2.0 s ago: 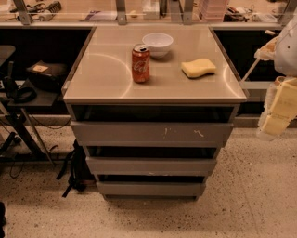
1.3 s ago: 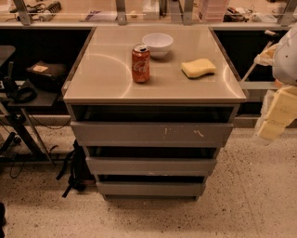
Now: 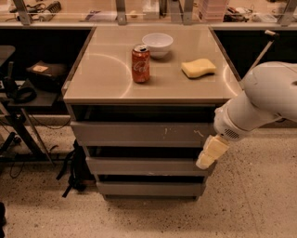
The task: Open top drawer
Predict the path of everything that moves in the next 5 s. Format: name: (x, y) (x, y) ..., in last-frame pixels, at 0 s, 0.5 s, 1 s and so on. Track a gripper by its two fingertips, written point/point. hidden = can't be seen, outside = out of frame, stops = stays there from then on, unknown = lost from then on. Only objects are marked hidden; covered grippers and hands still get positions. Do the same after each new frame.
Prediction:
robot gripper with yellow fingers: (200, 166)/(216, 111) (201, 164)/(211, 112) (199, 160)/(202, 112) (185, 162)/(191, 113) (171, 164)/(180, 114) (156, 161)/(165, 113) (151, 161)/(160, 113) (153, 163)/(164, 115) (153, 156)/(164, 118) (155, 146)/(163, 120) (157, 137)/(162, 123)

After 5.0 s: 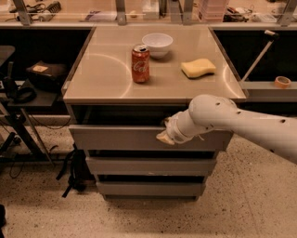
gray drawer with scratched front: (152, 129) (152, 130) (152, 131) (152, 132) (152, 134) (152, 137) (152, 140) stops
robot gripper with yellow fingers: (157, 137)/(162, 123) (158, 138)/(162, 125) (157, 140)/(161, 127) (157, 143)/(160, 130) (156, 145)/(159, 133) (155, 150)/(159, 139) (155, 155)/(158, 144) (154, 152)/(156, 146) (154, 152)/(157, 147) (155, 152)/(157, 147) (152, 164)/(163, 137)

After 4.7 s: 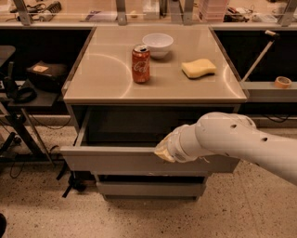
robot gripper with yellow fingers: (155, 152)/(157, 147) (151, 170)/(165, 133) (158, 173)/(177, 125) (171, 169)/(191, 120) (175, 167)/(195, 119) (175, 160)/(187, 128) (175, 153)/(182, 134) (176, 149)/(180, 137) (179, 151)/(182, 139) (179, 156)/(183, 145) (179, 158)/(183, 146)

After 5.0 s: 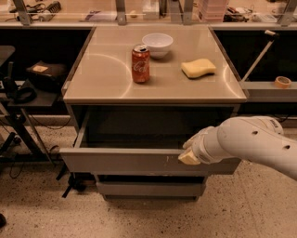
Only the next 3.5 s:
robot gripper with yellow fingers: (179, 158)/(183, 146) (177, 160)/(181, 148) outside outside outside outside outside (207, 200)/(201, 209)

